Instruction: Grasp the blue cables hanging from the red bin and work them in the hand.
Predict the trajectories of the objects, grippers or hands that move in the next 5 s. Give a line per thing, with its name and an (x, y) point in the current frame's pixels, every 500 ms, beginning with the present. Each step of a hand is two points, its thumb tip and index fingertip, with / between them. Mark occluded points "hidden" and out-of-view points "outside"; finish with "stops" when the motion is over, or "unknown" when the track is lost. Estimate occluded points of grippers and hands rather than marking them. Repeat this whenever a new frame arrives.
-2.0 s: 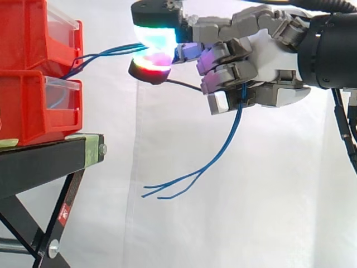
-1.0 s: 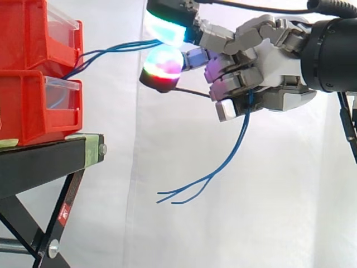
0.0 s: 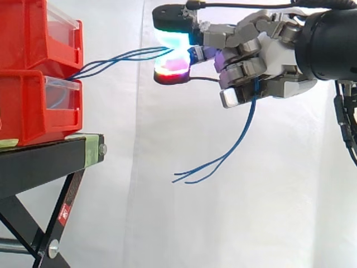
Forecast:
bundle of blue cables: (177, 94) (177, 95) (177, 96) (177, 96) (177, 97) (177, 97) (176, 96) (176, 95) (178, 98) (180, 102) (180, 101)
five-fingered robot hand: (169, 42)/(171, 57) (167, 43)/(172, 57) (165, 43)/(172, 56) (164, 45)/(172, 58) (162, 49)/(171, 61) (160, 51)/(169, 63) (159, 49)/(168, 62) (158, 46)/(166, 61) (161, 50)/(169, 64) (164, 60)/(172, 68) (161, 60)/(170, 69)

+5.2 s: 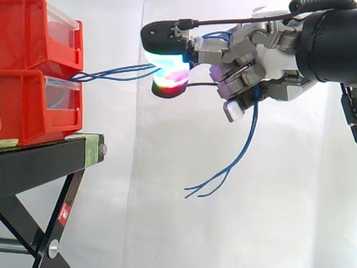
bundle of blue cables: (181, 102) (180, 98) (179, 95) (176, 88) (177, 86) (178, 88) (178, 92) (179, 97) (179, 97) (178, 96) (176, 91)
five-fingered robot hand: (160, 63)/(170, 71) (160, 54)/(172, 65) (164, 41)/(175, 55) (166, 25)/(177, 41) (171, 16)/(179, 37) (172, 20)/(176, 42) (166, 28)/(172, 48) (155, 41)/(166, 57) (151, 46)/(162, 59) (148, 46)/(160, 60) (143, 39)/(156, 55)

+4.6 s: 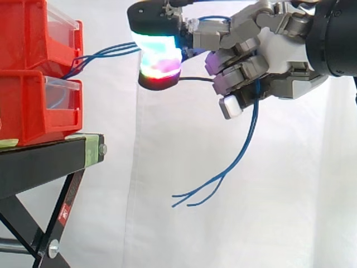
five-fingered robot hand: (147, 46)/(160, 60) (142, 38)/(155, 54) (144, 37)/(157, 55) (146, 36)/(157, 54) (148, 48)/(155, 61) (148, 48)/(156, 61) (147, 45)/(158, 59) (145, 40)/(158, 57) (146, 45)/(159, 60) (150, 48)/(159, 63) (153, 50)/(160, 66)

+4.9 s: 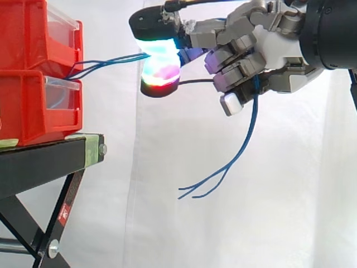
five-fingered robot hand: (152, 49)/(160, 65) (154, 51)/(160, 67) (156, 53)/(160, 69) (159, 54)/(160, 70) (162, 56)/(160, 71) (153, 46)/(159, 66) (155, 51)/(159, 69) (158, 55)/(160, 71) (160, 56)/(161, 72) (161, 57)/(161, 72) (156, 55)/(156, 71)

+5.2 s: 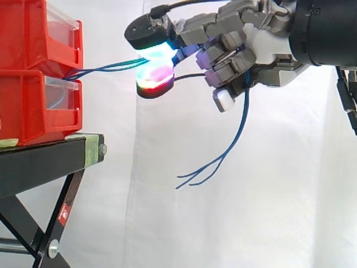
five-fingered robot hand: (153, 54)/(154, 70) (154, 57)/(150, 69) (166, 70)/(140, 71) (155, 61)/(142, 71) (144, 53)/(143, 71) (145, 55)/(143, 69) (138, 44)/(147, 63) (141, 52)/(149, 67) (143, 59)/(152, 70) stops

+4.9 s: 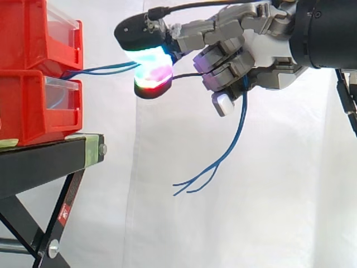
five-fingered robot hand: (142, 59)/(153, 70) (148, 64)/(151, 73) (158, 71)/(143, 75) (140, 53)/(143, 71) (135, 47)/(146, 67) (133, 42)/(153, 59) (134, 37)/(148, 61) (138, 44)/(146, 66) (141, 53)/(145, 70) (138, 49)/(144, 67) (137, 43)/(143, 64)

